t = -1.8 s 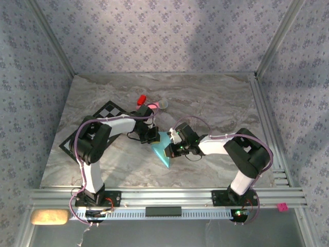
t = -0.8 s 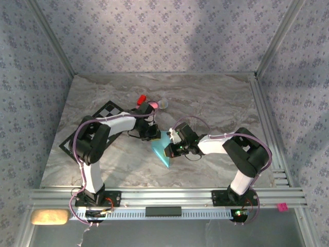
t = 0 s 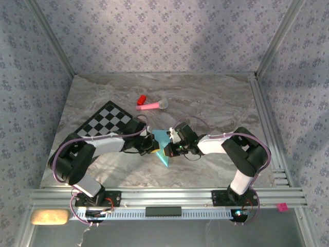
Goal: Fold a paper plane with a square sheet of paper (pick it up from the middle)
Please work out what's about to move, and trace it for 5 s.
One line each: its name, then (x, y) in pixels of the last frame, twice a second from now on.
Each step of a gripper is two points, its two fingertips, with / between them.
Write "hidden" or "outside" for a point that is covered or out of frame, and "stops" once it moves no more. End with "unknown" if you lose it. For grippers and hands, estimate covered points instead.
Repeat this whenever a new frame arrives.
robot's right gripper: (164, 153)/(164, 153) (164, 152)/(164, 152) (164, 152)/(164, 152) (162, 151)/(166, 151) (161, 154)/(162, 154) (158, 159)/(158, 159) (160, 161)/(160, 161) (161, 162)/(162, 162) (167, 167)/(167, 167) (165, 158)/(166, 158) (163, 158)/(164, 158)

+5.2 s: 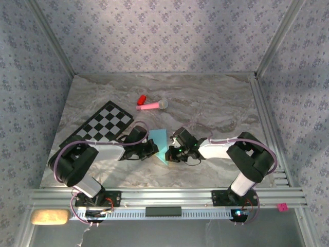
robot's left gripper: (158, 151)/(158, 151) (157, 150)/(158, 149) (160, 152)/(160, 152) (160, 152)/(161, 152) (160, 152)/(161, 152) (162, 148)/(162, 148) (161, 153)/(161, 153) (156, 150)/(156, 150) (150, 148)/(151, 148) (142, 146)/(143, 146) (152, 145)/(153, 144)

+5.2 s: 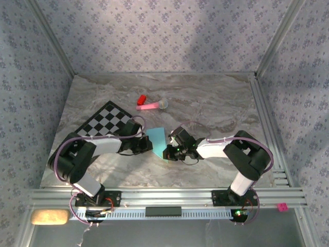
light blue folded paper: (157, 142) (158, 142) (158, 142) (158, 143) (159, 144) (160, 145) (161, 146) stops
robot's left gripper: (152, 149)/(152, 148) (152, 148)/(152, 148) (152, 148)/(152, 148) (152, 148)/(153, 148) (155, 150)/(155, 150) (148, 146)/(152, 144) (144, 144)/(148, 141) (145, 146)/(150, 144) (145, 147)/(150, 144) (148, 147)/(153, 144) (149, 147)/(155, 143)
robot's right gripper: (164, 157)/(164, 157) (159, 152)/(159, 152) (157, 155)/(158, 155) (168, 163)/(168, 163) (177, 156)/(177, 156) (179, 152)/(185, 152) (170, 151)/(175, 151) (168, 151)/(172, 151) (169, 150)/(170, 150) stops

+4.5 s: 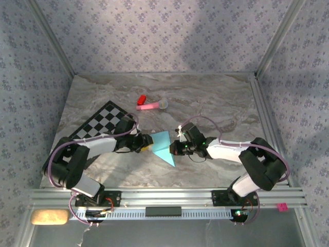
robot's left gripper: (148, 147)/(153, 144) (149, 147)/(154, 143) (152, 145)/(157, 141) (155, 144)/(157, 141) (157, 141)/(158, 141) (157, 139)/(157, 138) stops
robot's right gripper: (170, 150)/(170, 150) (171, 148)/(171, 148) (172, 148)/(172, 148) (172, 148)/(172, 148) (177, 148)/(183, 148) (183, 141)/(195, 141) (172, 150)/(184, 142) (168, 156)/(175, 149) (168, 155)/(173, 150) stops

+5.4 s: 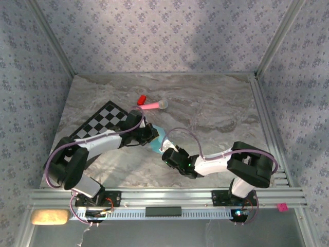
light blue folded paper: (161, 143) (161, 143) (161, 144) (159, 144) (158, 145) (156, 145) stops
robot's left gripper: (158, 136)/(159, 135) (157, 138)/(158, 137) (157, 137)/(158, 137) (157, 138)/(158, 137) (150, 138)/(156, 134) (147, 137)/(151, 134) (149, 139)/(150, 138) (150, 141)/(151, 140) (154, 141)/(154, 140) stops
robot's right gripper: (169, 152)/(174, 148) (170, 152)/(172, 149) (169, 152)/(171, 150) (170, 152)/(170, 152) (168, 152)/(168, 152) (166, 152)/(166, 152) (162, 152)/(162, 152) (160, 153)/(160, 153) stops

